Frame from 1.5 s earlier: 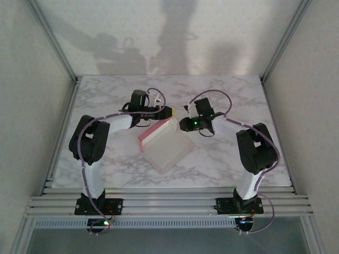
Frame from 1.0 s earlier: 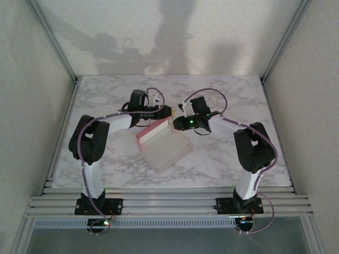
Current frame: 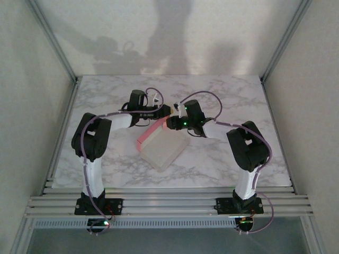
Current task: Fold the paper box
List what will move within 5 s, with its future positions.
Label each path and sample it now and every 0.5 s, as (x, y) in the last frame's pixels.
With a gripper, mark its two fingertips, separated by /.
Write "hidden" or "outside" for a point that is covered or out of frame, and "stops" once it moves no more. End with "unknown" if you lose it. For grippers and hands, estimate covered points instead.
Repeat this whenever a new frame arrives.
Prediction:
pink and white paper box: (163, 143) (161, 141) (159, 140) (158, 138) (158, 138) (158, 137) (158, 136) (157, 134) (157, 133) (158, 132) (155, 131)
robot's left gripper: (168, 114)/(173, 113) (167, 112)/(171, 109) (166, 110)/(170, 107) (166, 111)/(170, 108) (166, 111)/(170, 108) (167, 109)/(171, 106) (167, 109)/(171, 106) (165, 109)/(169, 105) (166, 107)/(169, 103) (166, 106)/(170, 102) (163, 105)/(168, 100)
robot's right gripper: (167, 122)/(171, 121) (165, 119)/(170, 119) (162, 122)/(168, 121) (161, 121)/(166, 120) (161, 118)/(166, 117) (163, 116)/(165, 115) (161, 115)/(167, 114) (159, 115)/(164, 113) (159, 113)/(163, 112) (161, 112)/(163, 111) (168, 117)/(170, 116)

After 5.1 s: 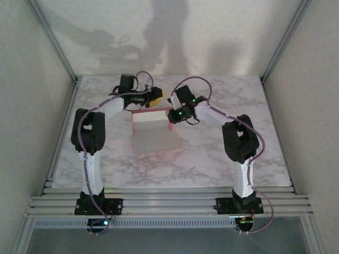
pink and white paper box: (155, 131) (160, 139) (165, 147) (170, 153) (172, 153) stops
robot's left gripper: (160, 102)/(165, 96) (150, 112)/(159, 109) (155, 130)/(165, 129) (151, 133)/(162, 133) (142, 144)/(154, 143) (146, 147)/(154, 146) (148, 149)/(153, 149) stops
robot's right gripper: (170, 119)/(172, 119) (177, 126)/(178, 125) (182, 135)/(183, 134) (182, 137)/(183, 136) (182, 136)/(183, 135) (180, 136)/(181, 135) (177, 138)/(178, 137) stops

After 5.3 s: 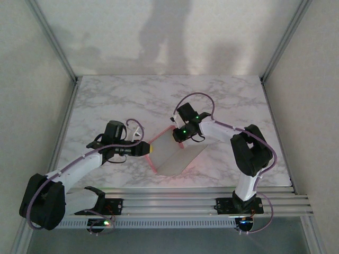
pink and white paper box: (173, 152) (174, 147) (179, 138) (185, 135) (187, 134) (189, 133) (187, 134) (183, 133) (175, 135) (174, 141) (174, 144)
robot's left gripper: (149, 149)/(152, 149) (150, 147)/(153, 147) (155, 136)/(157, 134) (165, 137)/(168, 135) (167, 136)/(169, 134) (168, 136)/(171, 135) (167, 137)/(171, 135) (160, 133)/(167, 130) (151, 108)/(159, 112) (159, 109)/(162, 113) (160, 120)/(160, 124)
robot's right gripper: (176, 138)/(178, 137) (177, 127)/(187, 126) (190, 111)/(203, 113) (195, 107)/(209, 110) (208, 112)/(224, 117) (208, 122)/(218, 127) (209, 125)/(210, 126) (198, 116)/(198, 116) (185, 115)/(185, 115) (183, 121)/(183, 121) (181, 122)/(181, 122)

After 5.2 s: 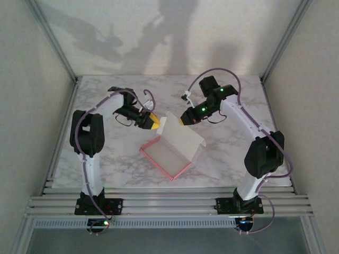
robot's left gripper: (160, 124)/(159, 127) (160, 122)/(159, 125) (159, 107)/(158, 111) (158, 97)/(160, 102) (155, 101)/(157, 108) (154, 106)/(155, 114) (158, 119)/(158, 125) (160, 122)/(161, 128) (161, 124)/(162, 126) (162, 124)/(162, 125) (163, 126)/(163, 126)
robot's right gripper: (181, 124)/(181, 124) (180, 126)/(180, 126) (180, 126)/(180, 126) (181, 124)/(181, 124) (177, 119)/(177, 119) (175, 123)/(175, 123) (176, 124)/(176, 124) (177, 124)/(177, 124) (177, 125)/(177, 125) (179, 125)/(179, 125) (181, 127)/(187, 123)

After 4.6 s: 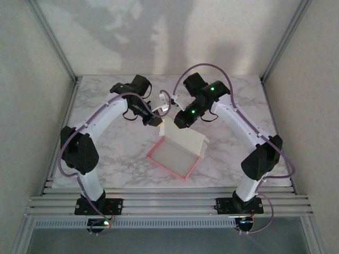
pink and white paper box: (178, 148) (181, 146) (184, 136) (183, 135) (183, 136) (183, 137) (183, 136) (183, 136) (182, 136) (181, 134) (180, 130)
robot's left gripper: (163, 123)/(163, 124) (162, 126)/(162, 126) (161, 126)/(161, 126) (161, 127)/(161, 127) (160, 127)/(160, 128) (160, 128)/(160, 128) (160, 128)/(160, 128) (160, 128)/(160, 128) (159, 127)/(159, 127) (160, 121)/(160, 121) (163, 113)/(163, 113)
robot's right gripper: (177, 126)/(179, 124) (187, 129)/(195, 125) (202, 136)/(212, 134) (205, 128)/(215, 126) (200, 122)/(209, 119) (198, 118)/(207, 115) (197, 116)/(205, 113) (201, 117)/(205, 116) (202, 120)/(204, 119) stops

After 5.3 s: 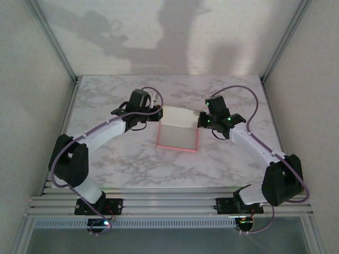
pink and white paper box: (179, 129) (179, 131) (180, 131) (181, 132) (181, 132) (180, 131) (180, 135) (179, 140) (178, 144) (177, 145) (176, 146)
robot's left gripper: (162, 113)/(162, 113) (159, 116)/(159, 117) (158, 120)/(159, 120) (159, 118)/(159, 118) (161, 116)/(161, 117) (161, 116)/(161, 116) (161, 121)/(161, 121) (158, 128)/(159, 128) (156, 135)/(156, 135) (155, 136)/(155, 136) (153, 136)/(154, 136)
robot's right gripper: (202, 120)/(202, 120) (200, 121)/(200, 121) (201, 122)/(201, 122) (200, 122)/(200, 122) (202, 121)/(202, 121) (200, 121)/(200, 121) (200, 125)/(200, 125) (199, 131)/(199, 131) (198, 137)/(199, 137) (197, 140)/(203, 141) (193, 148)/(207, 146)

